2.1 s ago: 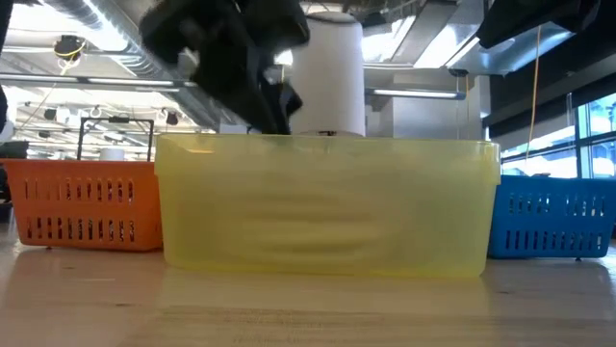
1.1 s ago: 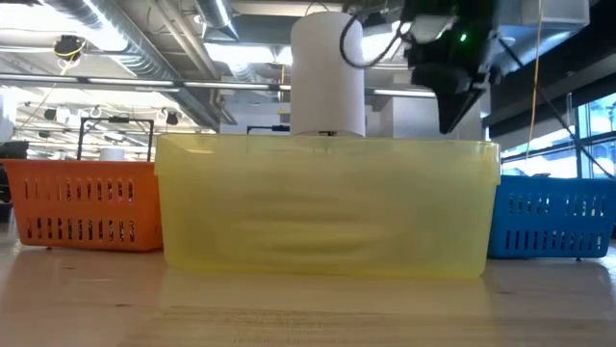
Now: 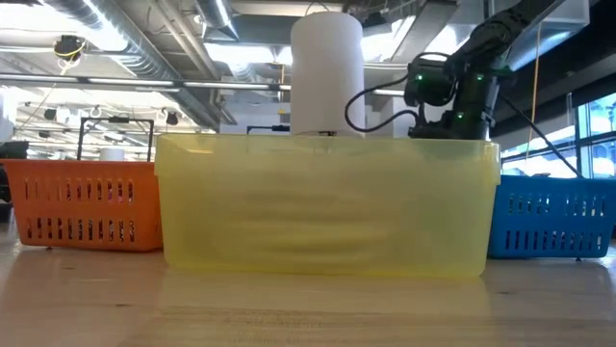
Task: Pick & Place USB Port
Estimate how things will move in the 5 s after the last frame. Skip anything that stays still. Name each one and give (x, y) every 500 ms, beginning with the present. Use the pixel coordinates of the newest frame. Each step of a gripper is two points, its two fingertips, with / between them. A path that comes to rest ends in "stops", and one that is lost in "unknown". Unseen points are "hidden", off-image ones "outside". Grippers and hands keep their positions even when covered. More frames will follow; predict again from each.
coiled gray cable: hidden hidden hidden hidden (469, 149) (426, 11) (383, 26) (341, 105) (339, 142) stops
robot's right gripper: (437, 207)/(453, 212) (422, 222)/(438, 223) (430, 234)/(443, 233) (458, 227)/(461, 227) (463, 163)/(465, 163) (388, 22)/(388, 29) (352, 65)/(353, 72) (350, 177)/(352, 178) (340, 161)/(347, 168) outside/(363, 16) outside

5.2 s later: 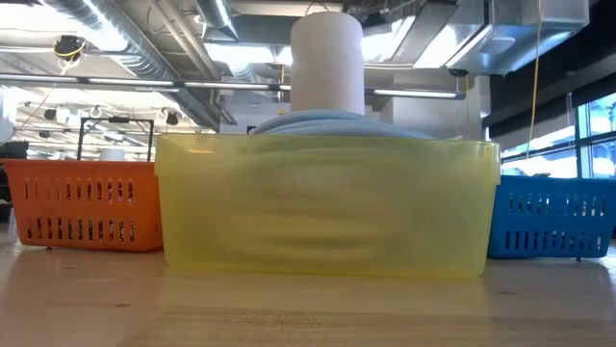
robot's left gripper: outside outside outside outside outside outside outside outside outside outside (150, 16)/outside
robot's right gripper: outside (458, 44)/(452, 68) (466, 70)/(458, 86) (490, 76)/(478, 92) (491, 70)/(480, 85) stops

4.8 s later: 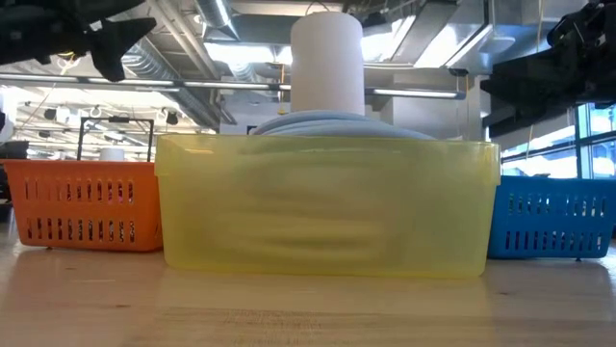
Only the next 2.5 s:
robot's left gripper: (154, 19)/outside (155, 43)/(136, 33) (166, 59)/(155, 51) stops

